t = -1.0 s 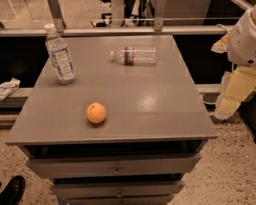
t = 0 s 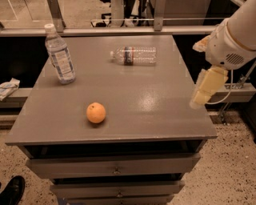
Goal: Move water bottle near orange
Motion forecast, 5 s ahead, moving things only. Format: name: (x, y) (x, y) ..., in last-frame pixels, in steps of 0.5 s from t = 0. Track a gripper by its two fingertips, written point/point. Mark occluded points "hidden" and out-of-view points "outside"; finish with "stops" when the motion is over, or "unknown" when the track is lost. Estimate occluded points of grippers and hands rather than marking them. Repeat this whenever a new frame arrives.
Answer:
robot gripper with yellow fingers: (194, 106)/(195, 47) (176, 91)/(181, 40) (170, 83)/(179, 36) (167, 78)/(180, 35) (157, 67)/(174, 33) (148, 64)/(166, 32) (142, 63)/(159, 35) (141, 64)/(156, 40) (142, 60)/(150, 47) (146, 61)/(152, 48) (150, 67)/(153, 52)

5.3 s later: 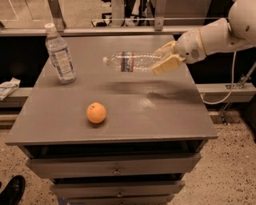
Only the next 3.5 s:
clear water bottle with red and dark label: (134, 62) (129, 75) (124, 82) (120, 86) (117, 88) (115, 90) (114, 93) (114, 97)
robot gripper with yellow fingers: (153, 71)/(154, 54) (148, 81)/(149, 64) (142, 88)/(144, 71) (138, 92)/(141, 75) (135, 94)/(139, 77) (133, 96)/(136, 80) (130, 99)/(134, 82) (134, 106)/(140, 76)

